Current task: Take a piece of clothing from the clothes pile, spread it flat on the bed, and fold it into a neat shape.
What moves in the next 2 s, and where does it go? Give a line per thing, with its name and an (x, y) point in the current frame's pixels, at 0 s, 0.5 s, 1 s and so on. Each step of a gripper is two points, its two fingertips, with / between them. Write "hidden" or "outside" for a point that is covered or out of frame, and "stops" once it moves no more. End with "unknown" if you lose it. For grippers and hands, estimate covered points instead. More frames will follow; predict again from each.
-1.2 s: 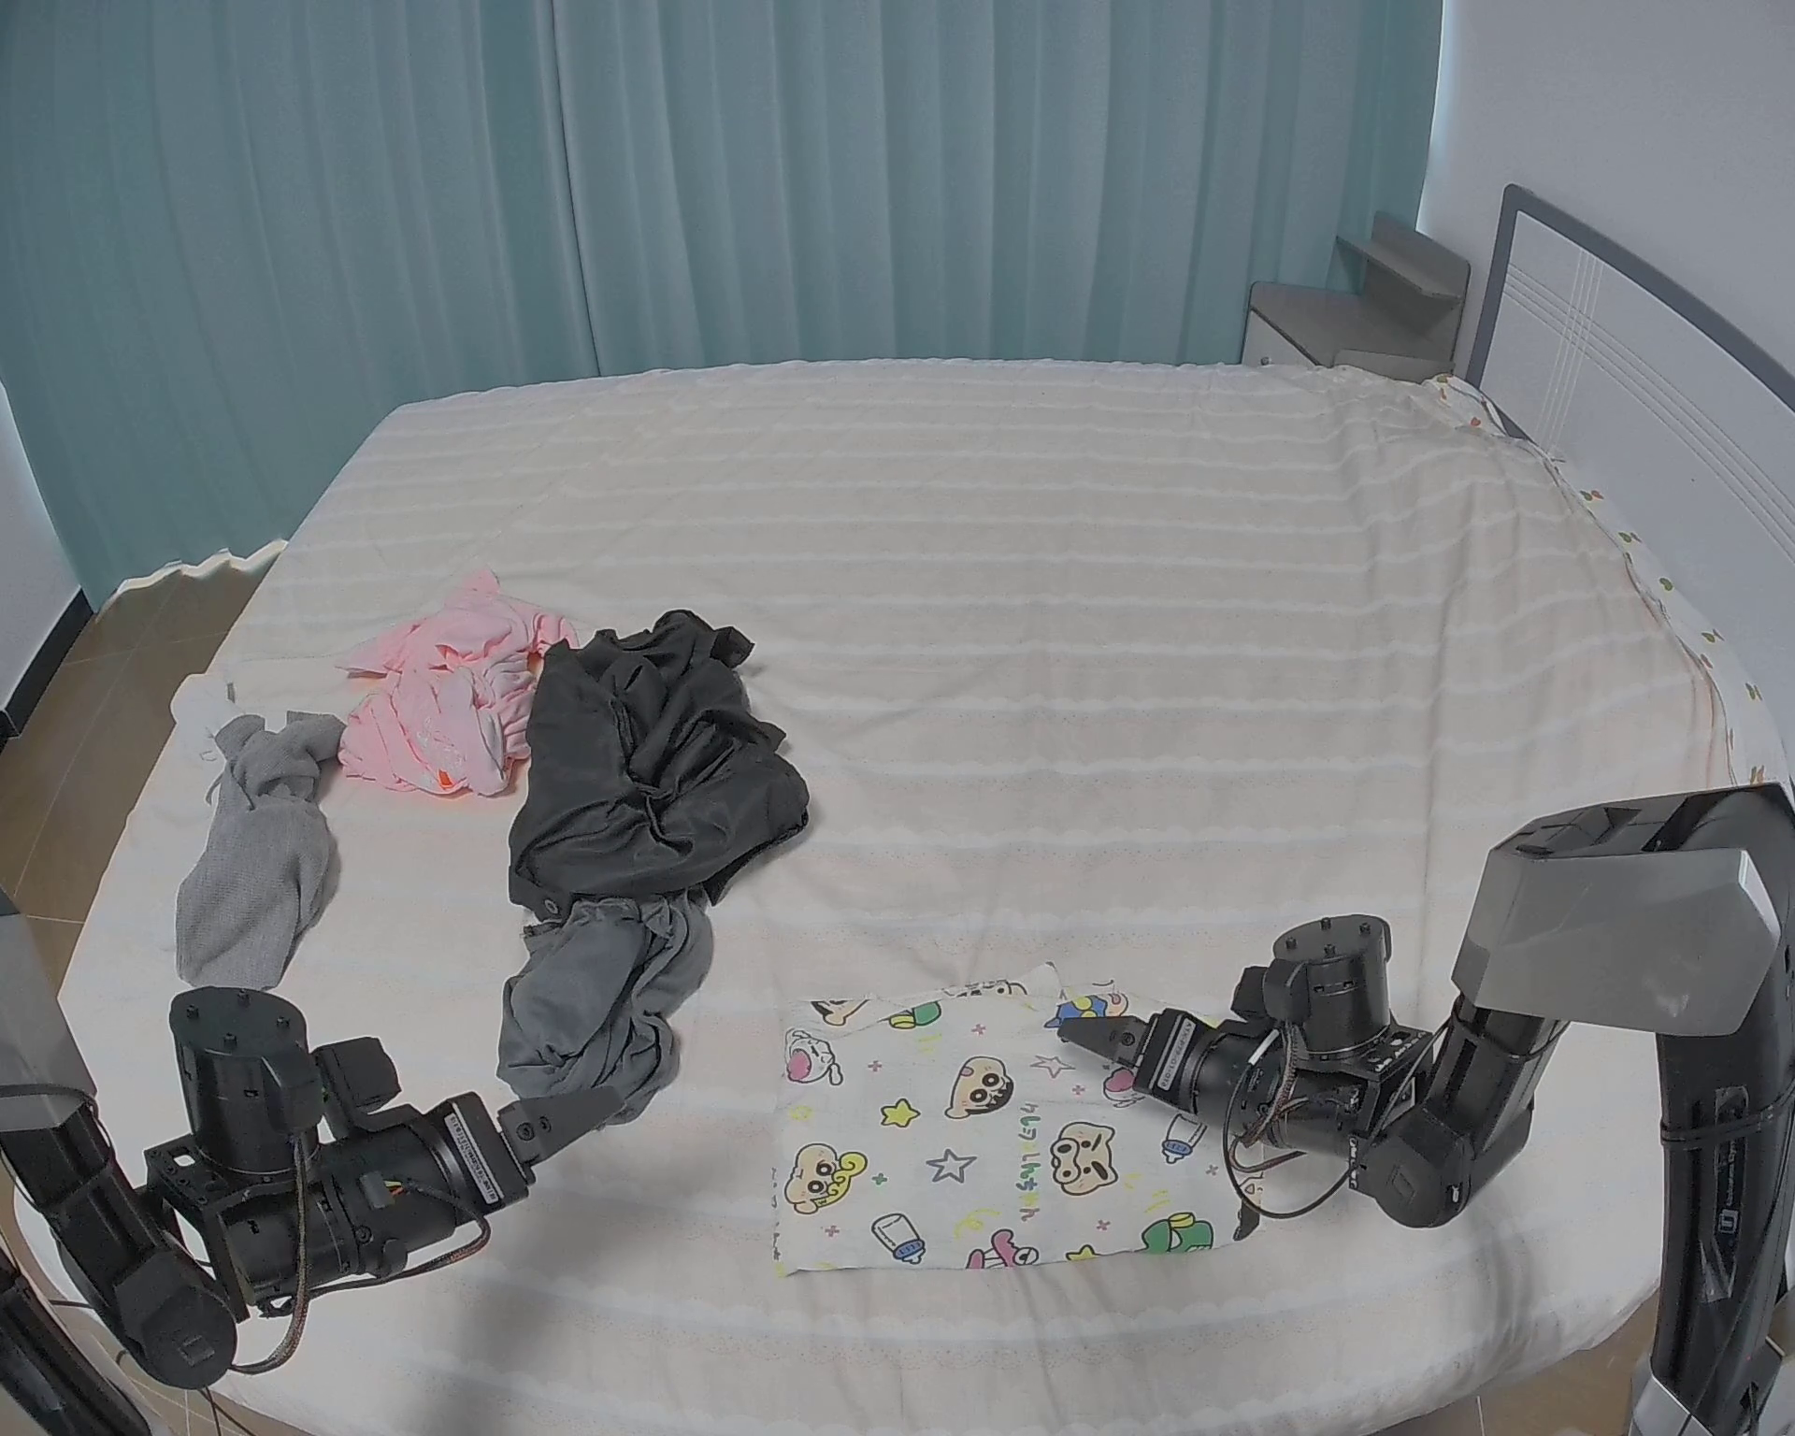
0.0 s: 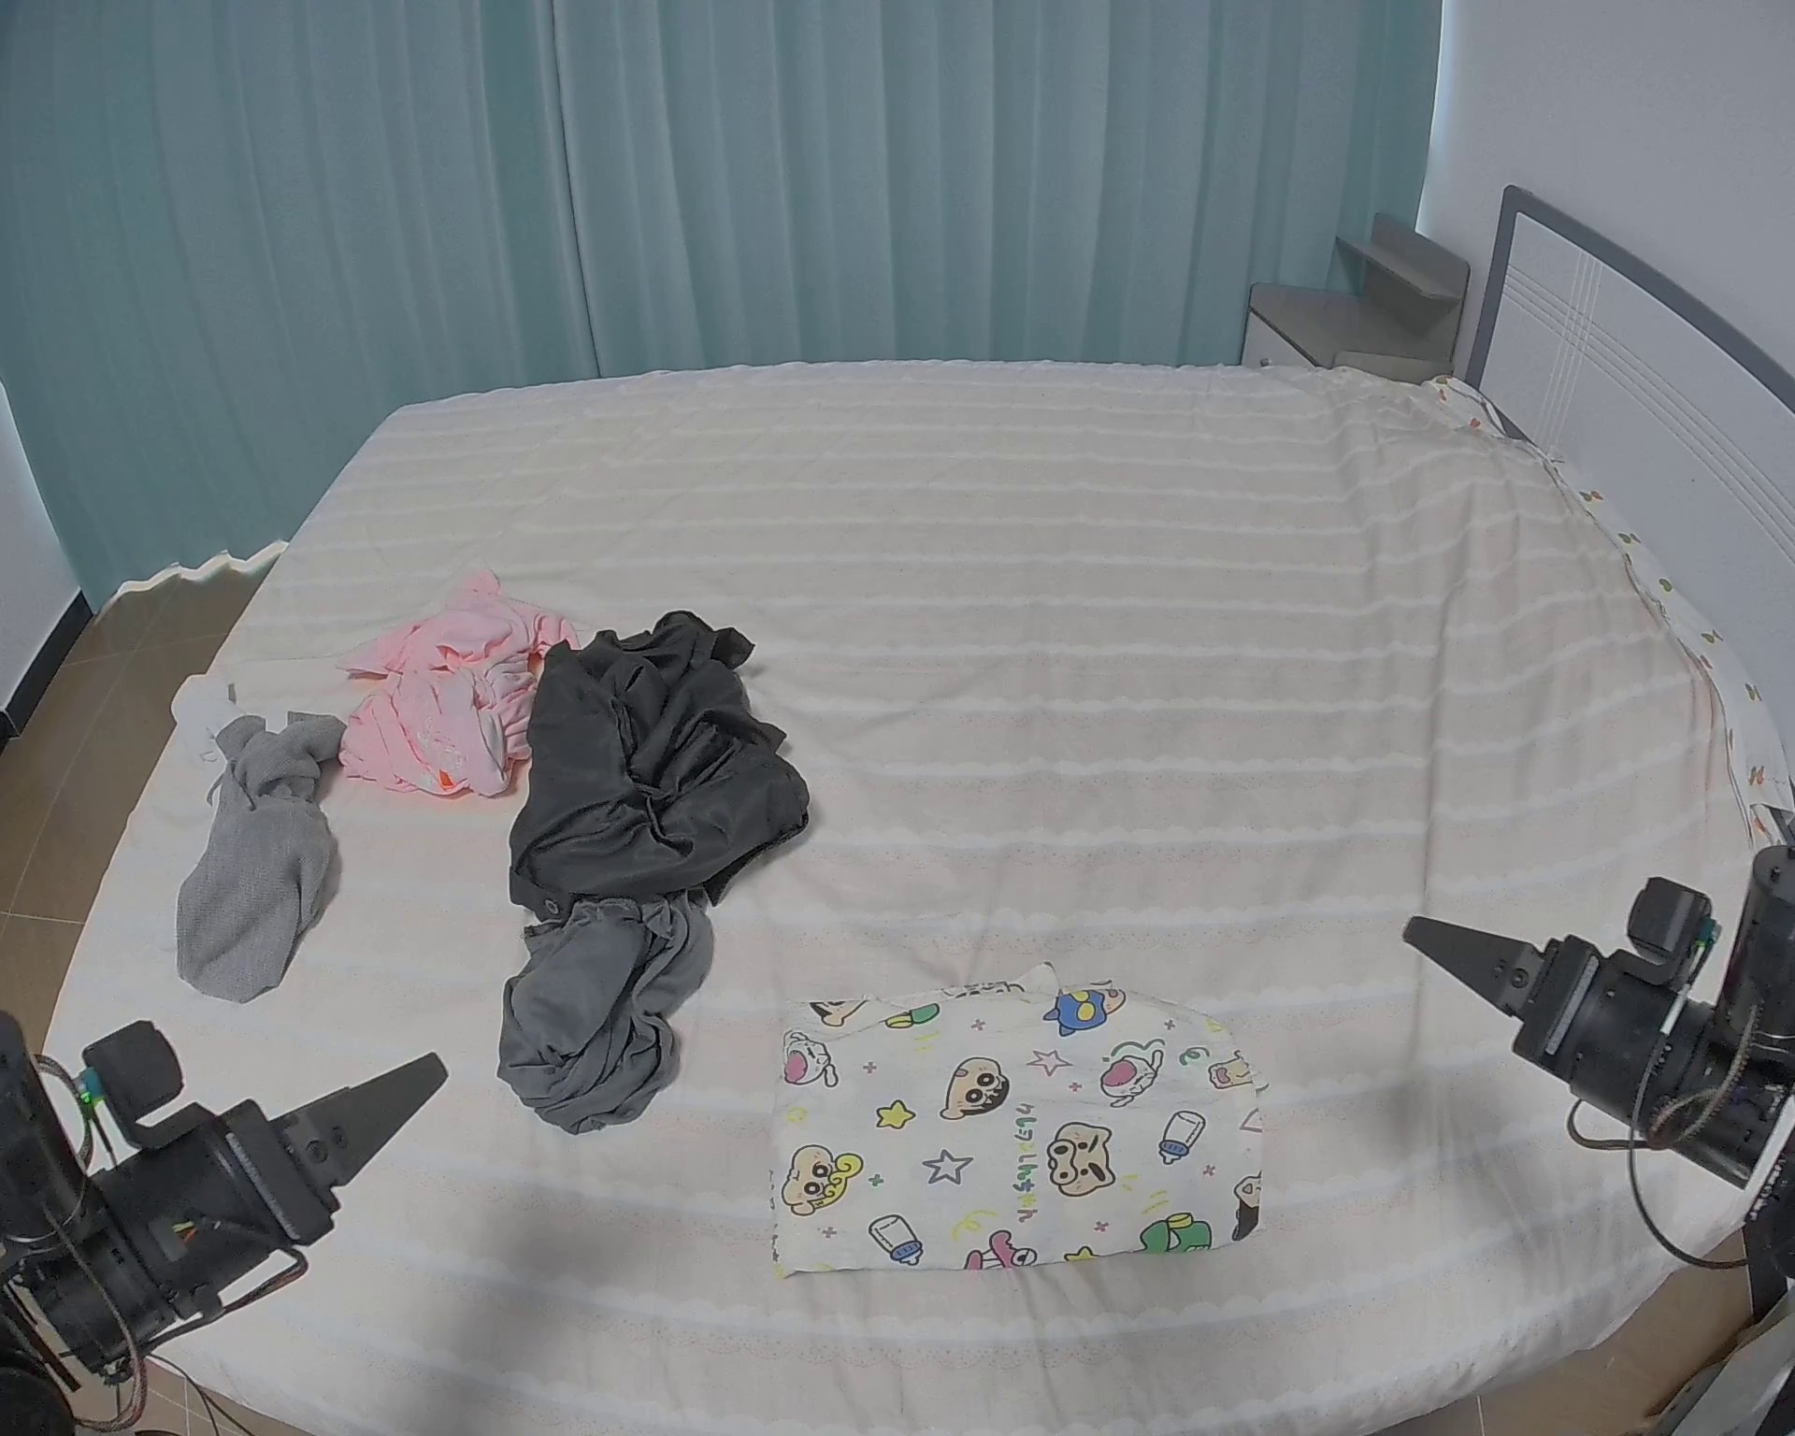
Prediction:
robot's left gripper: (347, 1095)/(424, 1065) (151, 1161)/(215, 1157) outside/(61, 1175) (56, 1198)/(157, 1233) (65, 1200)/(178, 1250)
robot's right gripper: (1419, 910)/(1486, 962) (1649, 1015)/(1697, 1033) (1695, 1199)/(1777, 1126) (1698, 1196)/outside (1690, 1203)/(1784, 1139)

